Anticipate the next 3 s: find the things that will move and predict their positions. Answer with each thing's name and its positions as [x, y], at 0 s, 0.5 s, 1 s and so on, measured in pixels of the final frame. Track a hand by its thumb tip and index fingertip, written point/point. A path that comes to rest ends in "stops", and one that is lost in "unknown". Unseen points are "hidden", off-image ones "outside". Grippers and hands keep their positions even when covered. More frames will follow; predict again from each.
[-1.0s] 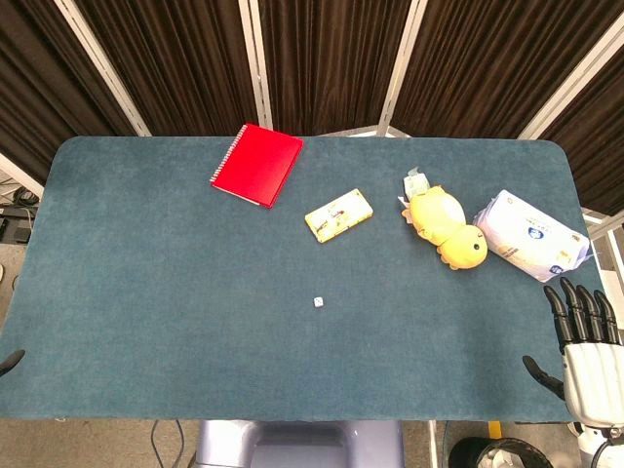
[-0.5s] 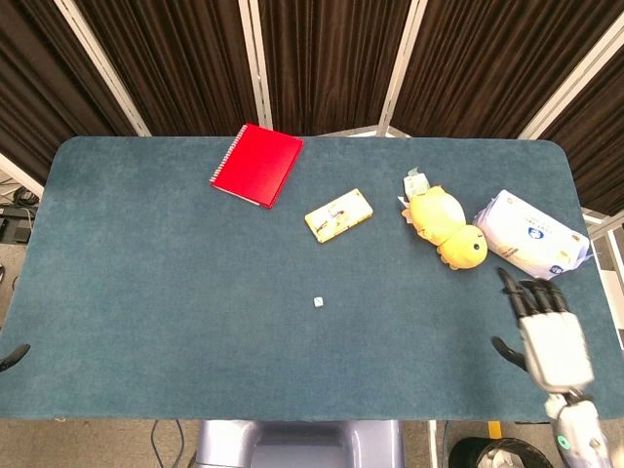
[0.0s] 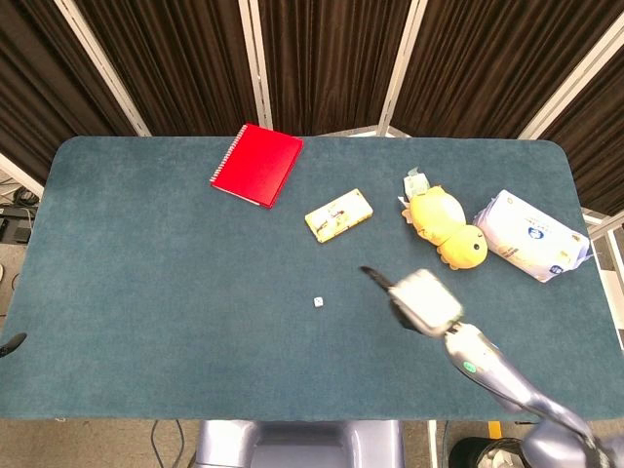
left hand: [24, 335]/[0, 265] [25, 330]/[0, 258] [25, 330]/[0, 256] [30, 330]/[6, 254] [33, 330]/[10, 255] stops
right hand: [404, 323]/[362, 268] [349, 323]/[304, 284] [349, 334]/[307, 299] [355, 338]/[314, 303] [358, 342]/[316, 307] [357, 349]/[313, 316] [381, 337]/[335, 292]

